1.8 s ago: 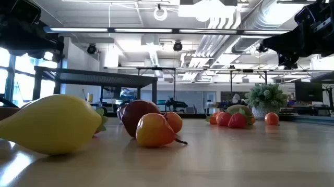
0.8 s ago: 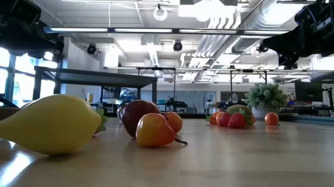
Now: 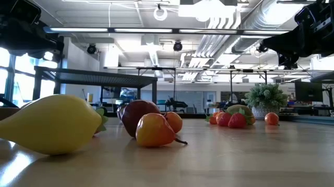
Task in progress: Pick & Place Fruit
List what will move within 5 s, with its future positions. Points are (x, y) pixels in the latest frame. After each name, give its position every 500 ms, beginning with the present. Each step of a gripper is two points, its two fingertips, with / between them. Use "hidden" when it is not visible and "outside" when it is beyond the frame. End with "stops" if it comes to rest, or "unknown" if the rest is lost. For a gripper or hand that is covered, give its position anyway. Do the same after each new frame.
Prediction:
robot's left gripper: (50, 51)/(50, 51) (50, 51)/(50, 51) (50, 51)/(50, 51) (50, 51)/(50, 51) (50, 51)/(50, 51) (50, 51)/(50, 51) (50, 51)/(50, 51) (50, 51)/(50, 51) (50, 51)/(50, 51) (50, 51)/(50, 51) (52, 44)/(52, 44)

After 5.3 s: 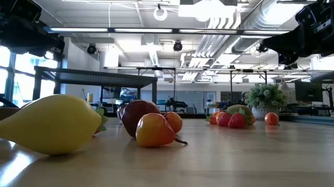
robot's left gripper: (52, 44)/(52, 44) (52, 44)/(52, 44) (54, 38)/(54, 38) stops
robot's right gripper: (263, 43)/(263, 43) (263, 43)/(263, 43) (263, 42)/(263, 42) (263, 28)/(263, 28) (254, 19)/(254, 19) (259, 14)/(259, 14) (284, 8)/(284, 8) outside outside outside outside

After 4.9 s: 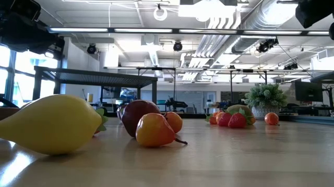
blue collapsible colander: (329, 78) (329, 78) (329, 78) (329, 78) (329, 78) (329, 78) (318, 71) (270, 37) (198, 19) (197, 17) (203, 29)
robot's left gripper: (54, 38)/(54, 38) (54, 38)/(54, 38) (54, 39)/(54, 39) (54, 39)/(54, 39) (54, 39)/(54, 39) (54, 39)/(54, 39) (54, 39)/(54, 39) (54, 39)/(54, 39) (54, 39)/(54, 39) (67, 28)/(67, 28) (85, 36)/(85, 36)
robot's right gripper: outside outside outside outside outside outside outside (270, 36)/(270, 36) (213, 19)/(214, 20) (210, 23)/(210, 24) (217, 39)/(217, 39)

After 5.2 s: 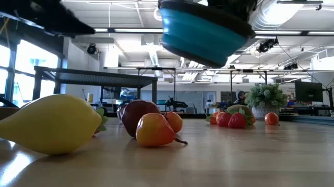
blue collapsible colander: (205, 33) (212, 51) (226, 59) (210, 57) (195, 55) (199, 62) (199, 61) (197, 57) (197, 52) (189, 45) (183, 47)
robot's left gripper: (96, 31)/(96, 31) (130, 21)/(130, 21) (148, 12)/(148, 12) (145, 21)/(145, 22) (149, 31)/(149, 31) (155, 35)/(146, 40) (164, 48)/(151, 56) (163, 50)/(154, 55) (159, 52)/(156, 54) (155, 54)/(155, 55) (154, 57)/(153, 58)
robot's right gripper: (216, 44)/(216, 45) (222, 57)/(222, 57) (239, 63)/(239, 64) (224, 75)/(224, 75) (213, 74)/(213, 74) (214, 75)/(214, 76) (214, 74)/(214, 74) (212, 73)/(212, 74) (211, 73)/(212, 73) (204, 64)/(206, 70) (193, 51)/(197, 62)

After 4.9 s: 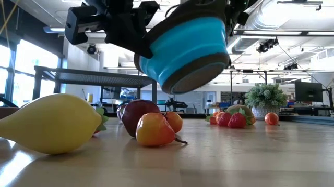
blue collapsible colander: (183, 46) (182, 53) (180, 55) (180, 50) (179, 36) (152, 34) (132, 42) (126, 50) (121, 57) (108, 58) (100, 60)
robot's left gripper: (154, 57)/(153, 57) (153, 58)/(152, 59) (153, 59)/(153, 59) (158, 55)/(157, 55) (164, 36)/(164, 36) (148, 20)/(148, 20) (121, 39)/(121, 39) (123, 52)/(123, 52) (121, 53)/(121, 53) (110, 52)/(111, 53) (107, 56)/(108, 56)
robot's right gripper: (194, 54)/(198, 65) (196, 24)/(198, 37) (221, 9)/(221, 10) (226, 32)/(226, 32) (239, 45)/(239, 45) (236, 45)/(236, 45) stops

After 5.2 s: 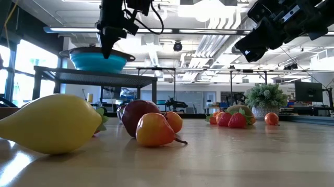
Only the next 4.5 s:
robot's left gripper: (104, 59)/(105, 59) (107, 59)/(109, 60) (108, 56)/(110, 59) (124, 38)/(128, 38) (148, 29)/(149, 28) (174, 34)/(174, 34) (153, 21)/(153, 21) (135, 19)/(135, 19) (131, 9)/(131, 9) (109, 13)/(109, 13)
robot's right gripper: (235, 45)/(235, 45) (235, 45)/(235, 45) (235, 45)/(235, 45) (235, 45)/(235, 45) (236, 46)/(236, 46) (236, 47)/(236, 47) (233, 47)/(233, 47) (229, 45)/(229, 45) (229, 40)/(229, 40) (230, 39)/(230, 39)

